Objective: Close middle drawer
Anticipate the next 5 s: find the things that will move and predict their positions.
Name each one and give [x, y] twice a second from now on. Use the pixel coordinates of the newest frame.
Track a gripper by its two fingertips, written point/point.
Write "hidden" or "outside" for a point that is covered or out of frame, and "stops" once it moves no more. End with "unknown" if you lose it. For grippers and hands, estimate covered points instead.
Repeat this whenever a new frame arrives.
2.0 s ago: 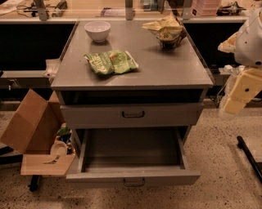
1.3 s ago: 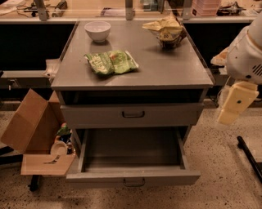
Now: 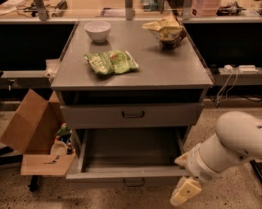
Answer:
gray drawer with black handle: [133, 155] [133, 155] [133, 155] [133, 155] [133, 155] [132, 154] [132, 154] [133, 152] [133, 150] [133, 149] [133, 147]
robot gripper: [173, 203]/[175, 162] [171, 191]/[172, 173] [172, 184]/[172, 180] [170, 191]/[169, 187] [168, 191]/[167, 188] [166, 189]/[165, 185] [164, 186]/[163, 183] [163, 184]/[161, 181] [162, 182]/[160, 179] [162, 180]/[160, 177] [162, 178]/[160, 174]

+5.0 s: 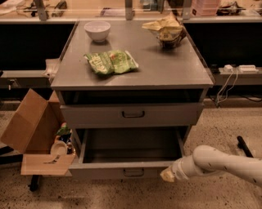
gray drawer with black handle: [133, 147] [133, 145] [133, 143] [133, 142] [133, 141] [133, 140] [132, 138] [132, 137] [132, 135] stops
robot gripper: [162, 178]/[160, 174] [159, 176]/[158, 173] [159, 173]/[157, 169] [158, 170]/[156, 167] [157, 168]/[156, 164] [156, 166]/[154, 163] [153, 166]/[151, 162] [153, 163]/[152, 160] [155, 160]/[154, 157] [157, 158]/[156, 154] [158, 157]/[157, 154]

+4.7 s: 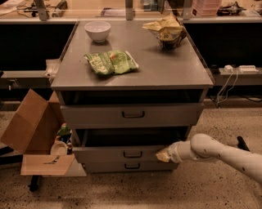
gray drawer with black handle: [132, 134] [132, 133] [132, 132] [132, 132] [132, 131] [132, 130] stops
robot gripper: [157, 158]/[156, 154] [158, 157]/[157, 154] [159, 156]/[158, 153] [160, 155]/[159, 152] [161, 154]/[160, 151] [162, 153]/[161, 150] [163, 153]/[161, 150] stops

